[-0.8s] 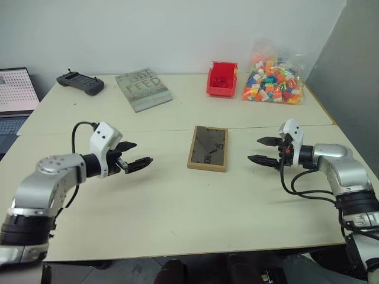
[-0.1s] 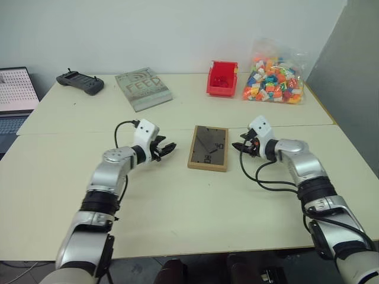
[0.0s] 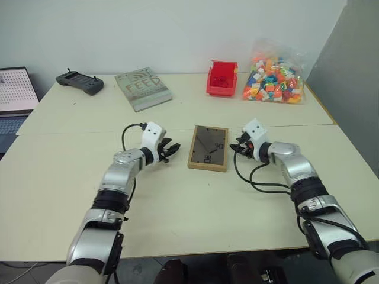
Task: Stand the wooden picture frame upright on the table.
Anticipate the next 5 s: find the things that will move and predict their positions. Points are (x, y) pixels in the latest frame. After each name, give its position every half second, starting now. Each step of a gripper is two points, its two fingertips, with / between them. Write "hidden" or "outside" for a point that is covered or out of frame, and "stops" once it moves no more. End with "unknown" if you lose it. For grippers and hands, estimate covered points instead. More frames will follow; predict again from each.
wooden picture frame: (208, 149) (208, 162) (208, 175) (206, 183) (198, 187) (193, 186) (190, 160) (189, 144) (189, 152) (194, 158) (198, 164)
left gripper: (172, 140)/(181, 145) (169, 161)/(176, 166) (166, 183)/(171, 187) (175, 201)/(178, 203) (193, 202)/(194, 206) (195, 199)/(194, 204) (187, 178)/(185, 182) (185, 165)/(182, 169) (186, 171)/(182, 175) (190, 176)/(185, 180) (193, 181)/(188, 185)
right gripper: (236, 139)/(229, 146) (235, 150)/(231, 155) (235, 162)/(232, 165) (229, 170)/(227, 172) (217, 176)/(215, 178) (217, 174)/(216, 176) (209, 142)/(206, 152) (196, 125)/(188, 147) (221, 121)/(213, 149) (213, 122)/(212, 151) (205, 136)/(208, 150)

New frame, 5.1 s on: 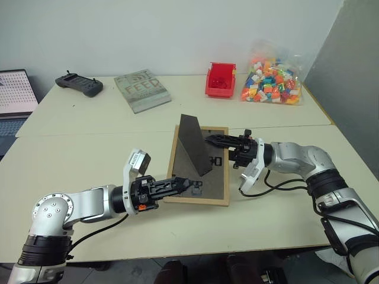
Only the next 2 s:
wooden picture frame: (198, 165) (194, 121) (190, 135) (193, 138) (195, 138)
left gripper: (193, 182)/(188, 186) (168, 159)/(163, 164) (156, 160)/(174, 170) (151, 153)/(173, 166) (150, 150)/(169, 164)
right gripper: (205, 139)/(207, 149) (204, 125)/(202, 138) (197, 144)/(192, 152) (212, 151)/(205, 162) (229, 152)/(220, 169)

